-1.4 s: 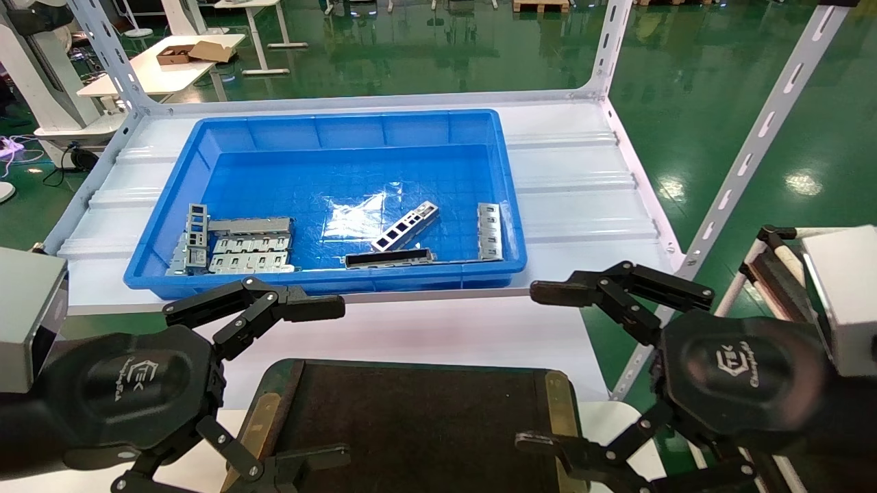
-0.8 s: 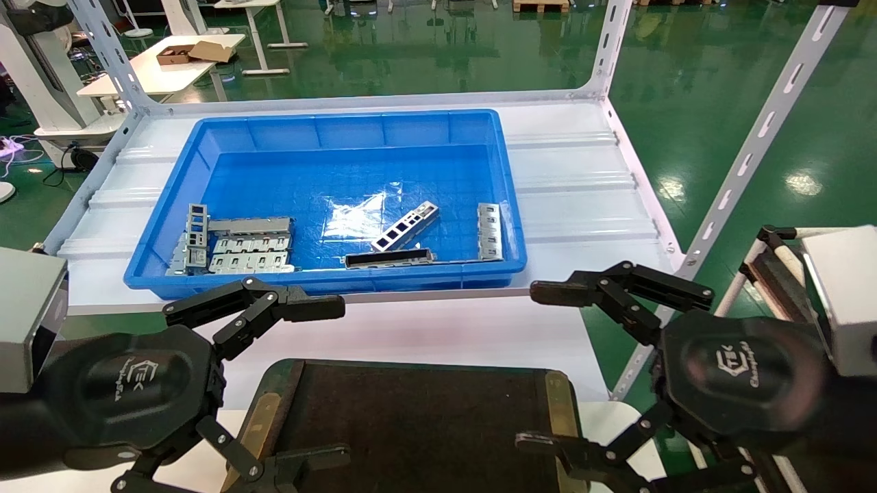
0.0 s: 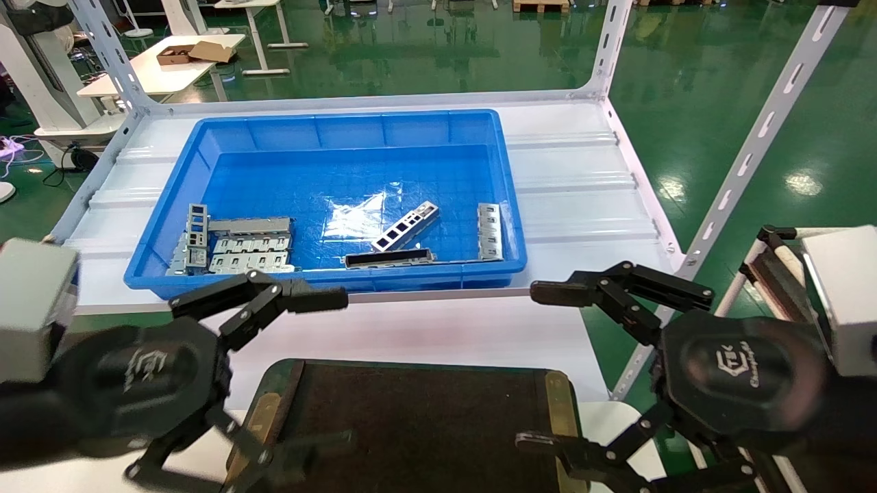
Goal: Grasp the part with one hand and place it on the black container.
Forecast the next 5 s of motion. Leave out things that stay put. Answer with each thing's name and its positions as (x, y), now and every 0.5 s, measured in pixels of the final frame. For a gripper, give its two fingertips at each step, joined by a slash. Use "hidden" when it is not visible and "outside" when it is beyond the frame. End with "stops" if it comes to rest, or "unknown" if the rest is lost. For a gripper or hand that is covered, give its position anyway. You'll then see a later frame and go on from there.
perforated silver metal bracket: (406, 227) (406, 227) (406, 227) (406, 227) (404, 225) (403, 221) (436, 178) (439, 256) (434, 368) (433, 408) (436, 412)
robot's left gripper: (352, 390)/(341, 290) (399, 268)/(367, 216) (422, 222)/(387, 188) (425, 229)/(392, 200) (411, 229)/(387, 209) (408, 214)/(398, 207) (445, 171)/(437, 165) (478, 333)/(473, 324) (449, 404)/(441, 398) (438, 398)/(429, 396) (438, 402)/(429, 401)
robot's right gripper: (574, 427)/(576, 311) (574, 427)/(576, 311) (574, 427)/(576, 311) (571, 422)/(573, 314) (559, 400)/(562, 328) (552, 375)/(553, 347) (551, 364)/(551, 358) stops

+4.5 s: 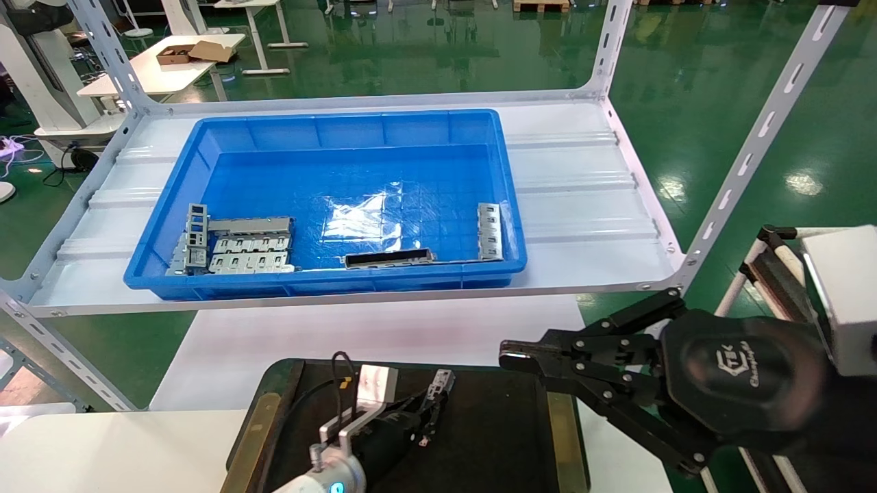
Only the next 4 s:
robot's left gripper: (438, 398)/(429, 396) (438, 402)/(429, 401) (436, 406)/(427, 405) (442, 392)/(426, 390) (421, 390)/(390, 374) (359, 397)/(322, 367) (330, 415)/(300, 371) (336, 385)/(310, 323) (341, 365)/(318, 286)
robot's right gripper: (551, 364)/(551, 358) (551, 364)/(551, 358) (551, 364)/(551, 358) (551, 374)/(553, 348) (558, 399)/(561, 329) (570, 421)/(573, 314) (574, 427)/(576, 311) stops

